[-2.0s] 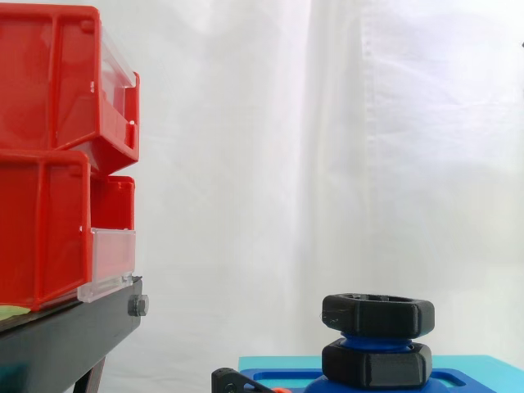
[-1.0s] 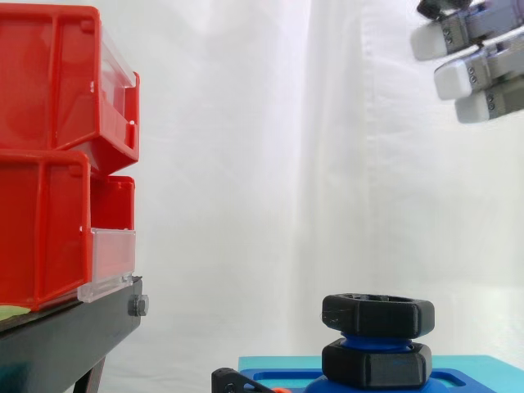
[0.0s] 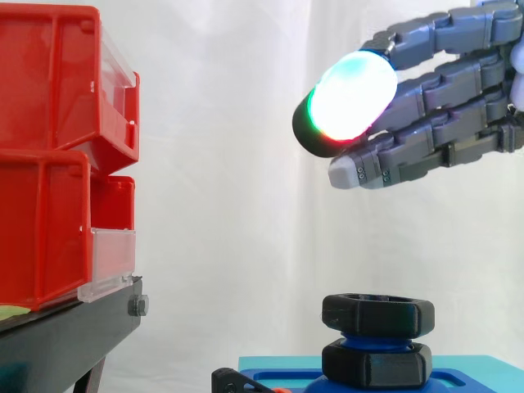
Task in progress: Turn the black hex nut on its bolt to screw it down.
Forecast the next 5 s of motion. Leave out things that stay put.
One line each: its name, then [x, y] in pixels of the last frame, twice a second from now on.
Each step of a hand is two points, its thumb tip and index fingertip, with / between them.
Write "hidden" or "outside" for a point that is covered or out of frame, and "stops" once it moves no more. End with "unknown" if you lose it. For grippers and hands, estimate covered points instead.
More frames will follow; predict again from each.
five-fingered robot hand: [522, 0]/[329, 139] [449, 14]/[280, 170] [418, 43]/[260, 192] [398, 91]/[246, 224] [384, 188]/[238, 295] [404, 239]/[275, 344] [400, 250]/[281, 345] [395, 260]/[286, 345] [389, 254]/[285, 346] [387, 240]/[283, 349] [391, 231]/[284, 352]

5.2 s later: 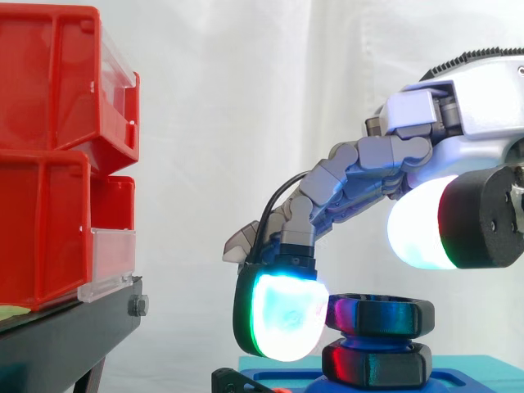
five-fingered robot hand: [393, 228]/[284, 354] [408, 220]/[292, 348] [423, 213]/[300, 342] [417, 216]/[301, 336] [413, 219]/[303, 327] [383, 186]/[271, 303] [354, 153]/[240, 278] [350, 146]/[225, 283] [377, 180]/[241, 325] [389, 205]/[262, 341] [394, 208]/[277, 335]

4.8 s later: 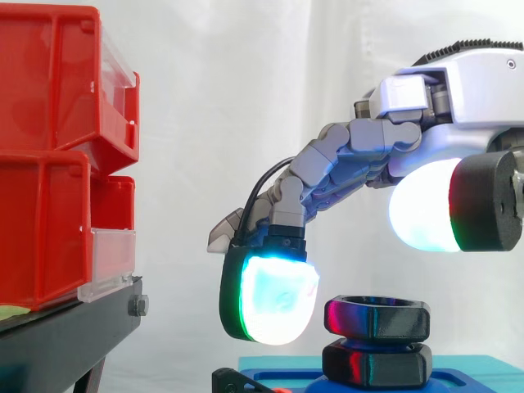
five-fingered robot hand: [394, 209]/[273, 338] [394, 206]/[284, 329] [396, 205]/[284, 326] [397, 204]/[284, 323] [397, 200]/[281, 320] [390, 187]/[269, 313] [393, 218]/[274, 340] [398, 244]/[282, 363] [402, 247]/[288, 364] [423, 246]/[292, 356] [424, 233]/[299, 332]

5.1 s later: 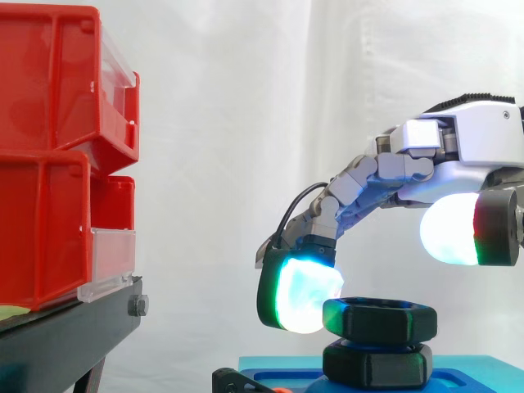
five-fingered robot hand: [424, 230]/[300, 327] [414, 211]/[299, 301] [383, 171]/[253, 269] [378, 187]/[235, 310] [390, 199]/[249, 323] [403, 211]/[263, 336] [414, 222]/[277, 346] [419, 229]/[289, 340] [413, 219]/[288, 320] [367, 143]/[239, 242] [334, 110]/[192, 238]

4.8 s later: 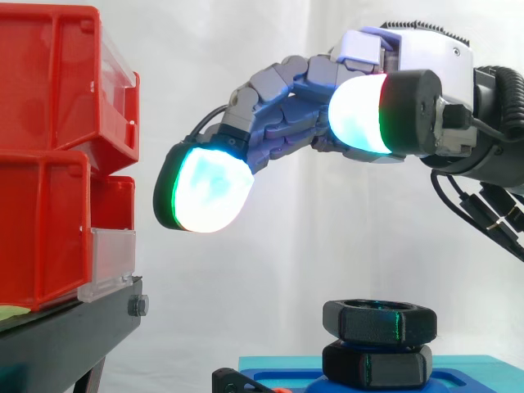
five-fingered robot hand: [333, 112]/[199, 227] [336, 106]/[182, 254] [357, 150]/[203, 309] [387, 181]/[228, 340] [412, 196]/[249, 347] [425, 199]/[267, 341] [432, 211]/[279, 345] [441, 215]/[290, 349] [449, 219]/[300, 353] [451, 223]/[306, 353] [446, 223]/[303, 348]

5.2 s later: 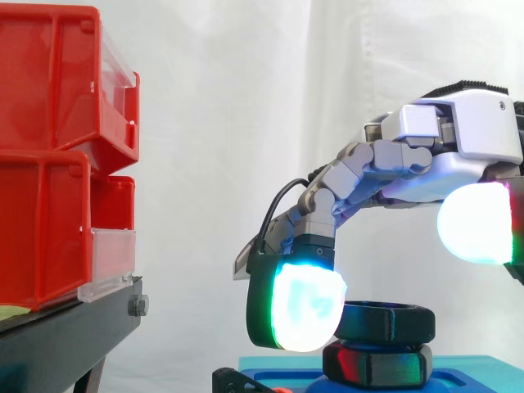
five-fingered robot hand: [443, 223]/[300, 346] [439, 221]/[300, 333] [435, 219]/[300, 320] [437, 212]/[314, 307] [419, 173]/[293, 269] [402, 163]/[260, 281] [423, 190]/[266, 329] [437, 212]/[281, 350] [436, 234]/[287, 359] [447, 273]/[299, 387] [454, 267]/[296, 379]

